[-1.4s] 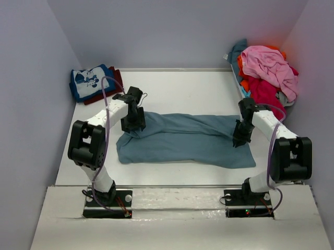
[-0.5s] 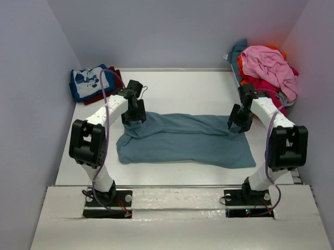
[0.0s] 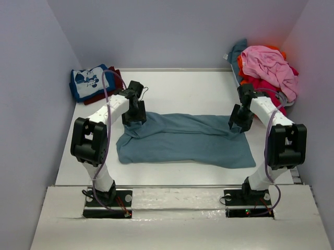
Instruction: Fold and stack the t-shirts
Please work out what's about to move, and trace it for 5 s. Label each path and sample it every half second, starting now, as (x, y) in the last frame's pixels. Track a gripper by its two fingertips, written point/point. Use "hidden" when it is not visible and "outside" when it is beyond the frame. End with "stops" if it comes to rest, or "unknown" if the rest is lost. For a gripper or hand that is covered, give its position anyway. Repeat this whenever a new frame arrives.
robot's right gripper: (232, 129)/(241, 132) (237, 136)/(237, 136) (236, 144)/(238, 145) (229, 135)/(240, 141) (225, 129)/(235, 134) (228, 139)/(238, 144) (228, 149)/(238, 153) (227, 152)/(237, 156) (226, 155)/(235, 159) (229, 155)/(231, 156) (229, 152)/(232, 154)

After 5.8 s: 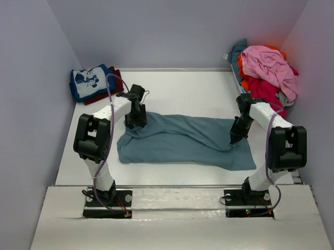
blue-gray t-shirt: (185, 141) (185, 141) (184, 138) (183, 133) (183, 128) (183, 123) (183, 127) (183, 127) (183, 127) (183, 130) (184, 133)
robot's left gripper: (134, 128)/(144, 127) (140, 126)/(140, 126) (136, 114)/(136, 114) (136, 94)/(136, 94) (136, 85)/(136, 85) (136, 72)/(136, 72) (137, 83)/(137, 83) (136, 91)/(136, 91) (136, 91)/(136, 91) (138, 98)/(138, 98) (141, 108)/(141, 108)
robot's right gripper: (232, 143)/(232, 143) (232, 140)/(232, 140) (233, 126)/(233, 126) (232, 104)/(232, 104) (234, 85)/(234, 85) (236, 87)/(236, 87) (235, 94)/(235, 94) (235, 91)/(235, 91) (235, 86)/(235, 86) (234, 100)/(234, 100) (234, 108)/(234, 108)

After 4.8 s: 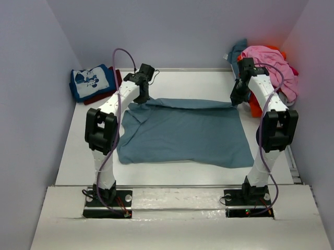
robot's left gripper: (141, 103)/(141, 103) (142, 112)/(142, 112) (141, 113)/(141, 113) (137, 113)/(137, 113) (133, 112)/(133, 112) (128, 115)/(136, 114) (125, 107)/(139, 106) (127, 107)/(141, 105) (128, 104)/(141, 102) stops
robot's right gripper: (234, 104)/(234, 104) (233, 114)/(233, 114) (233, 117)/(233, 117) (238, 116)/(238, 116) (239, 114)/(239, 114) (237, 116)/(242, 119) (234, 116)/(241, 119) (234, 119)/(239, 122) (234, 122)/(238, 124) (233, 122)/(238, 124) (229, 125)/(234, 127)

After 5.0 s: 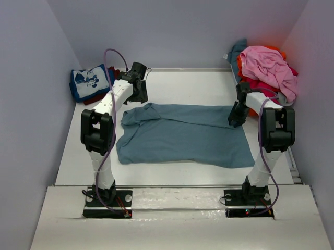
blue-gray t-shirt: (184, 135) (184, 135) (184, 136) (185, 137) (185, 137) (185, 137) (184, 137) (184, 137) (182, 137) (176, 136) (173, 136)
robot's left gripper: (128, 104)/(141, 102) (128, 104)/(141, 103) (128, 104)/(142, 103) (128, 104)/(142, 103) (130, 105)/(144, 104) (144, 113)/(157, 114) (144, 114)/(157, 115) (151, 124)/(163, 123) (144, 125)/(156, 121) (135, 126)/(146, 121) (130, 127)/(141, 121)
robot's right gripper: (229, 125)/(234, 127) (230, 125)/(232, 126) (233, 127)/(233, 128) (235, 129)/(236, 129) (231, 125)/(241, 130) (221, 120)/(230, 123) (217, 123)/(226, 127) (217, 124)/(226, 127) (212, 122)/(221, 125) (201, 116)/(210, 118) (200, 117)/(209, 119)

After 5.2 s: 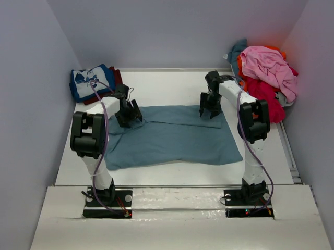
robot's left gripper: (129, 126)/(141, 120) (128, 126)/(139, 119) (127, 120)/(139, 114) (140, 126)/(155, 125) (133, 137)/(148, 136) (134, 140)/(149, 139) (138, 134)/(153, 133) (142, 133)/(157, 133) (145, 134)/(160, 134) stops
robot's right gripper: (200, 116)/(210, 118) (200, 117)/(210, 119) (201, 117)/(210, 118) (201, 116)/(210, 117) (204, 121)/(214, 122) (209, 125)/(219, 126) (208, 127)/(218, 128) (208, 127)/(218, 129) (209, 126)/(219, 127) (214, 125)/(214, 125) (213, 126)/(218, 126)

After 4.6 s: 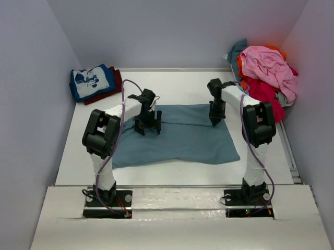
robot's left gripper: (145, 135)/(160, 134) (145, 134)/(160, 134) (145, 135)/(160, 134) (145, 135)/(160, 134) (146, 135)/(160, 134) (146, 135)/(160, 134) (146, 135)/(160, 134) (146, 135)/(160, 134) (145, 134)/(160, 134) (139, 108)/(155, 107) (129, 126)/(144, 124)
robot's right gripper: (214, 125)/(214, 125) (213, 126)/(219, 126) (214, 125)/(220, 126) (217, 125)/(217, 125) (222, 124)/(222, 124) (226, 121)/(226, 121) (222, 119)/(230, 120) (223, 116)/(224, 116) (221, 122)/(222, 122) stops

